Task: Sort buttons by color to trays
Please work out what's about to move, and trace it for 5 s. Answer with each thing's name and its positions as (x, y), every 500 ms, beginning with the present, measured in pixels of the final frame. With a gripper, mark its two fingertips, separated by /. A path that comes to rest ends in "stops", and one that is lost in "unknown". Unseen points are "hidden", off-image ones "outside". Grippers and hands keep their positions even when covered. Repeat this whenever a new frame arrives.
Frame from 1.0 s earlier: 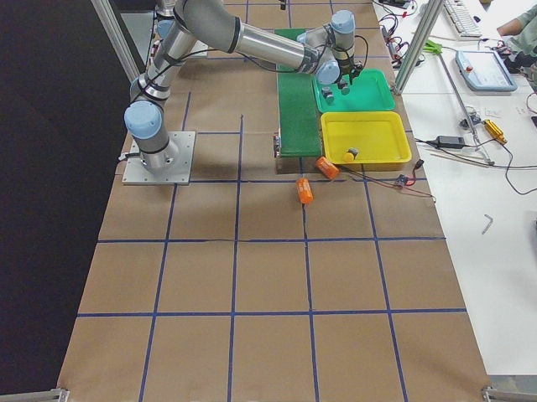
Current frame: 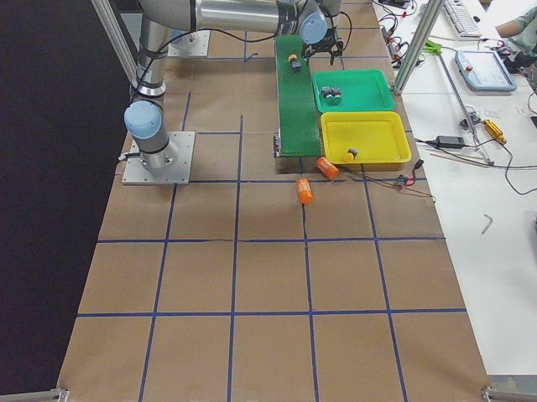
yellow push button: (294, 62) (295, 70) (296, 77) (296, 84) (298, 93) (300, 101) (305, 107) (315, 112) (332, 125) (350, 137) (352, 139)
robot's right gripper: (308, 66)/(330, 65) (292, 65)/(314, 67) (287, 67)/(308, 68) (289, 81)/(309, 77) (290, 95)/(310, 90) (291, 104)/(311, 102) (299, 114)/(309, 112) (311, 115)/(320, 113) (341, 118)/(351, 116) (349, 135)/(362, 132) (339, 125)/(362, 124)

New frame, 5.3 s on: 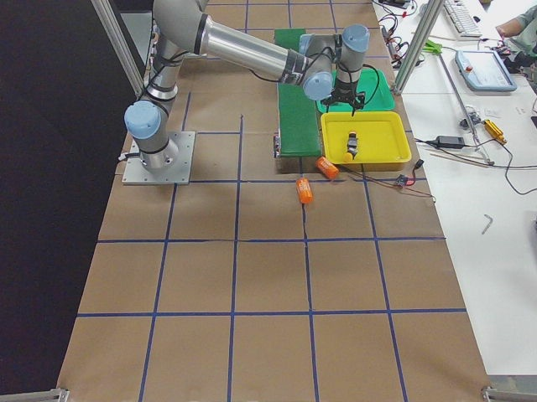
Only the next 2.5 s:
robot's right gripper: (328, 112)/(351, 115) (303, 84)/(322, 96) (292, 68)/(303, 84) (290, 64)/(295, 82) (286, 54)/(285, 72) (283, 50)/(281, 66)

